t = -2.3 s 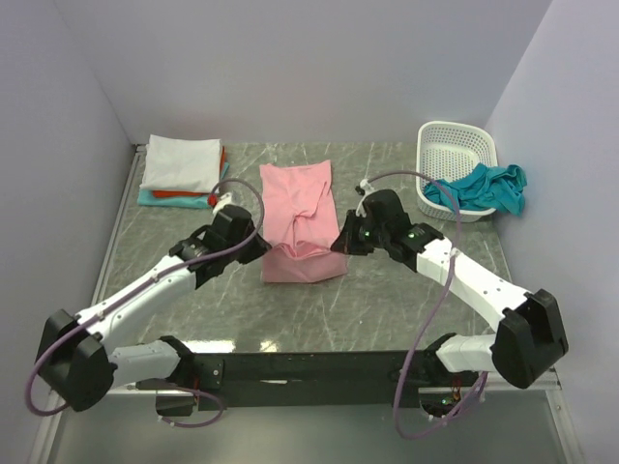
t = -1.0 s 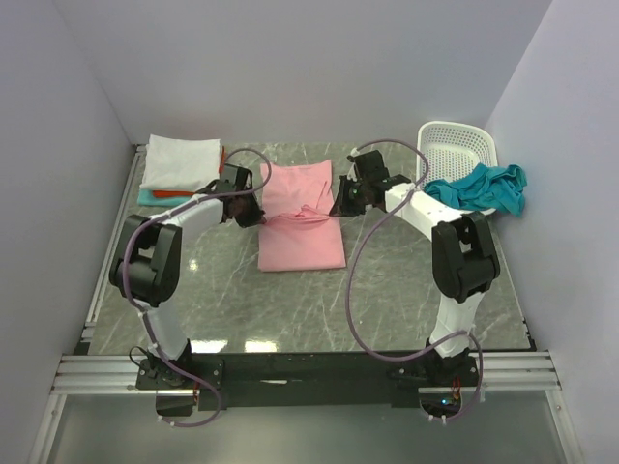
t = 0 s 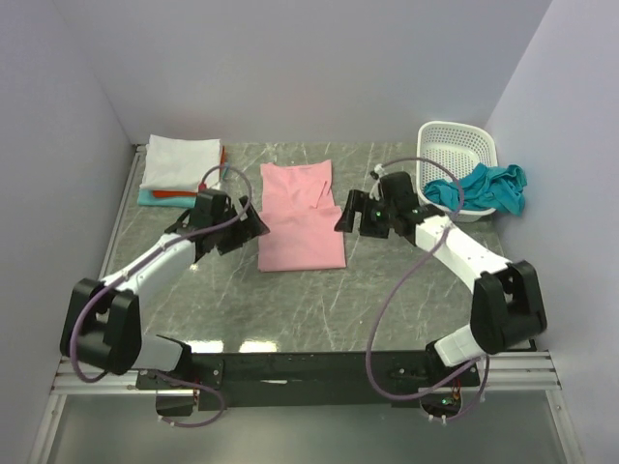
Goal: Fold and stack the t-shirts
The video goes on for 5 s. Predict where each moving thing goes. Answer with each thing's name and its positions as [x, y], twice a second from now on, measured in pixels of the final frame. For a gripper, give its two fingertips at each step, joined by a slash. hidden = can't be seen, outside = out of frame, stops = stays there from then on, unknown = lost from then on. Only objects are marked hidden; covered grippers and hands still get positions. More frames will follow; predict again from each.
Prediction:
pink t-shirt: [299, 218] [299, 218] [299, 218] [300, 217] [300, 217] [302, 228] [304, 243] [299, 243] [295, 241] stops
robot's left gripper: [242, 244]/[268, 230] [246, 275]/[265, 264] [259, 272]/[265, 268] [266, 268]/[266, 268] [262, 269]/[262, 269] [253, 263]/[253, 263] [241, 260]/[241, 260] [249, 233]/[249, 233] [254, 209]/[254, 209] stops
robot's right gripper: [336, 228]/[359, 232] [338, 254]/[359, 259] [337, 261]/[348, 264] [338, 268]/[345, 270] [341, 266]/[341, 266] [339, 267]/[339, 267] [345, 280]/[345, 280] [352, 252]/[352, 252] [349, 232]/[350, 232] [328, 249]/[339, 249] [318, 257]/[329, 257]

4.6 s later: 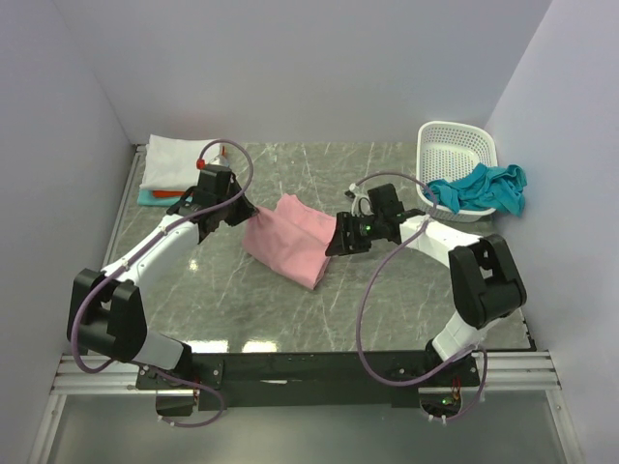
pink t-shirt: [294, 241] [293, 240] [293, 239] [295, 234] [299, 224] [301, 218] [303, 214] stops
robot's left gripper: [257, 211]/[257, 211] [257, 210]/[257, 210] [256, 208]/[256, 208] [254, 206]/[254, 206] [256, 190]/[256, 190] [266, 180]/[266, 180] [273, 175]/[273, 175] [264, 185]/[285, 172] [251, 199]/[275, 186] [262, 210]/[283, 201] [279, 211]/[286, 209]
robot's right gripper: [325, 253]/[337, 253] [317, 258]/[328, 257] [319, 255]/[321, 255] [324, 238]/[324, 238] [337, 222]/[337, 222] [343, 204]/[343, 204] [342, 195]/[342, 195] [333, 187]/[352, 190] [344, 206]/[366, 209] [357, 218]/[381, 220] [364, 226]/[391, 228]

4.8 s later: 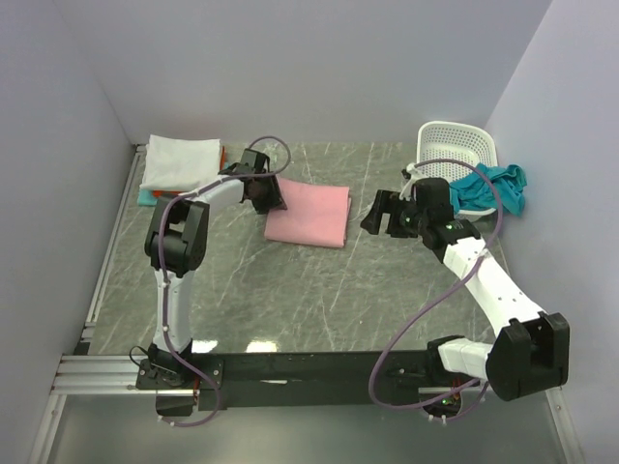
pink t-shirt: [307, 212] [299, 209] [279, 202] [242, 187] [225, 173] [218, 166] [211, 158] [202, 155] [195, 159] [187, 163] [183, 163]
robot's left gripper: [276, 212]/[286, 208] [283, 209]/[284, 209] [252, 198]/[252, 198] [215, 162]/[216, 162] [206, 146]/[206, 147] [202, 129]/[203, 130] [200, 123]/[201, 123] [180, 121]/[181, 121] [165, 145]/[165, 145] [136, 151]/[165, 152] [111, 143]/[142, 134]
robot's right gripper: [362, 224]/[388, 226] [367, 226]/[394, 229] [369, 226]/[396, 229] [369, 228]/[397, 230] [370, 229]/[397, 231] [371, 229]/[398, 232] [371, 229]/[398, 232] [372, 229]/[400, 232] [375, 229]/[403, 232] stops

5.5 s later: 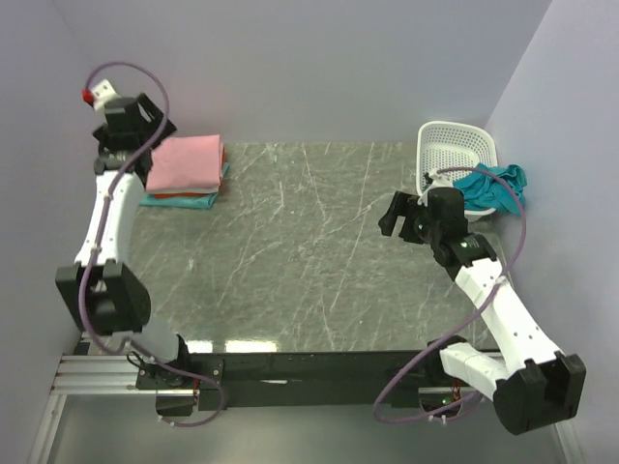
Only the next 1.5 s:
robot's left gripper: [137, 145]/[165, 123] [205, 225]/[233, 207] [199, 243]/[227, 225] [197, 244]/[225, 226]
robot's right gripper: [381, 221]/[409, 227] [384, 238]/[412, 244] [391, 243]/[419, 252] [393, 242]/[421, 251]

